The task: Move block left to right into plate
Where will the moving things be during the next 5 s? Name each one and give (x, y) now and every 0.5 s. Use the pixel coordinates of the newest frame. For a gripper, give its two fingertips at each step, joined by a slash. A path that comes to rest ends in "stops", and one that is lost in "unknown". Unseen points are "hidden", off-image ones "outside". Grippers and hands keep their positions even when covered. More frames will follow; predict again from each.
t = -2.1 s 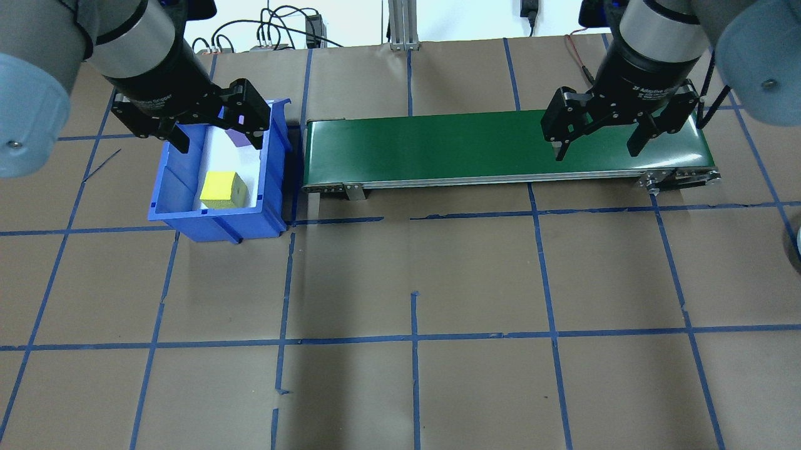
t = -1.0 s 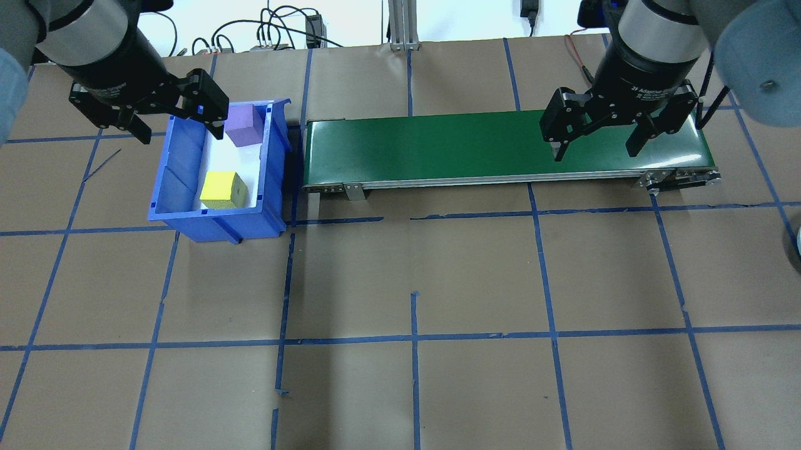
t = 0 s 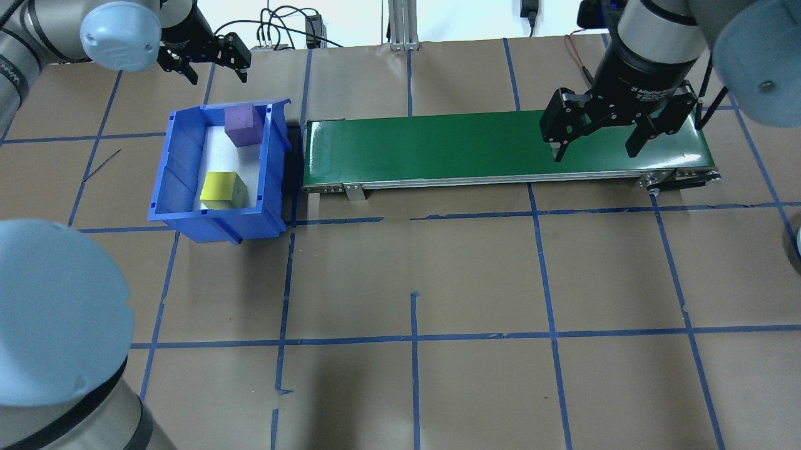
purple cube: (244, 124) (244, 124) (244, 124) (244, 124) (238, 123) (212, 87) (272, 83) (331, 124) (351, 146) (366, 144) (384, 143)
left gripper: (195, 84)/(245, 81) (207, 88)/(251, 85) (217, 109)/(260, 104) (221, 128)/(263, 122) (218, 126)/(257, 121) (189, 89)/(233, 86) (248, 80)/(294, 85) (312, 119)/(351, 126) (331, 143)/(371, 149) (317, 116)/(368, 120) (247, 97)/(302, 99)
right gripper: (557, 160)/(632, 156) (557, 160)/(632, 156) (557, 160)/(632, 155) (558, 159)/(633, 155) (559, 159)/(634, 155) (559, 159)/(636, 155) (559, 159)/(635, 155) (560, 159)/(635, 155) (561, 160)/(636, 155) (563, 157)/(638, 153) (584, 142)/(659, 139)

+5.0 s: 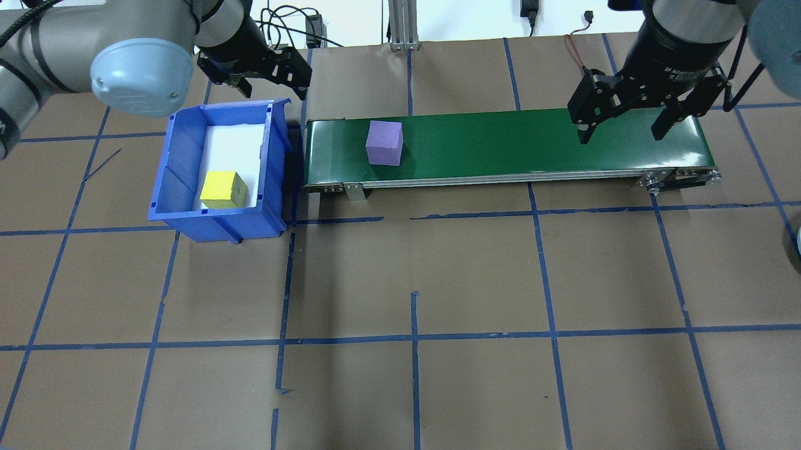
purple cube: (384, 143) (402, 143) (420, 142) (436, 141) (453, 140) (471, 139) (489, 138) (506, 137) (522, 136) (539, 135) (557, 135)
yellow cube: (223, 190) (223, 190) (223, 190) (223, 190) (223, 190) (220, 191) (210, 165) (249, 116) (329, 123) (345, 143) (363, 142)
left gripper: (248, 96)/(303, 99) (199, 148)/(251, 153) (192, 173)/(240, 178) (196, 182)/(241, 187) (198, 188)/(243, 193) (200, 191)/(240, 197) (188, 158)/(229, 169) (225, 109)/(268, 119) (306, 116)/(346, 125) (323, 138)/(364, 143) (299, 118)/(355, 118)
right gripper: (583, 143)/(658, 139) (624, 120)/(685, 120) (628, 121)/(680, 124) (620, 124)/(667, 128) (610, 123)/(653, 129) (618, 120)/(661, 127) stops

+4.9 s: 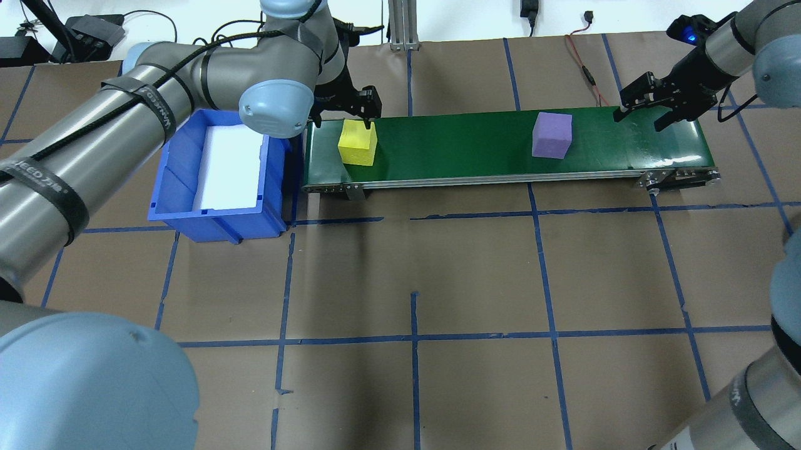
purple cube: (552, 135) (570, 134) (587, 132) (605, 131) (623, 131) (638, 134) (684, 144) (775, 161) hidden hidden hidden
yellow cube: (358, 143) (375, 141) (391, 140) (408, 140) (426, 139) (443, 139) (460, 138) (478, 136) (496, 136) (513, 135) (531, 134)
left gripper: (318, 126)/(369, 127) (254, 96)/(320, 94) (207, 131)/(281, 126) (191, 141)/(266, 139) (169, 134)/(244, 131) (158, 132)/(233, 128) stops
right gripper: (617, 120)/(658, 130) (615, 117)/(655, 128) (616, 115)/(657, 126) (615, 115)/(656, 129) (613, 117)/(655, 129) (617, 127)/(661, 133) (662, 142)/(710, 137) (753, 162)/(800, 150) outside outside outside

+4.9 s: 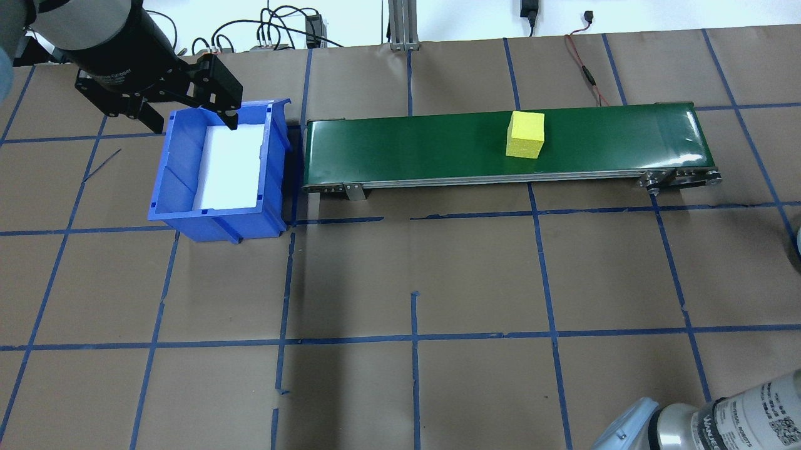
yellow cube: (526, 134) (543, 134) (561, 133) (578, 132) (594, 131) (611, 130) (624, 130) (643, 134) (705, 149) hidden hidden
right gripper: outside outside outside (648, 103)/(694, 120) (620, 94)/(661, 118) (608, 101)/(647, 125) (603, 108)/(650, 127) (622, 127)/(668, 131) (683, 150)/(730, 138) outside outside

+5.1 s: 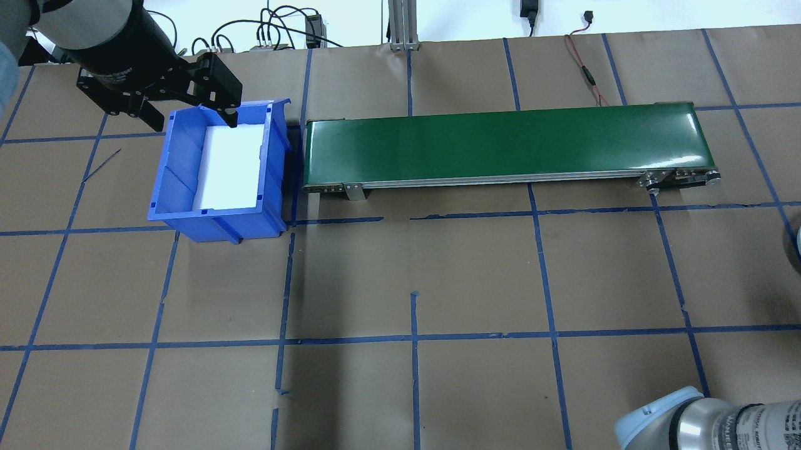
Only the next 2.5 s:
right gripper: outside outside outside outside (690, 223)/(750, 222) (591, 189)/(656, 188)

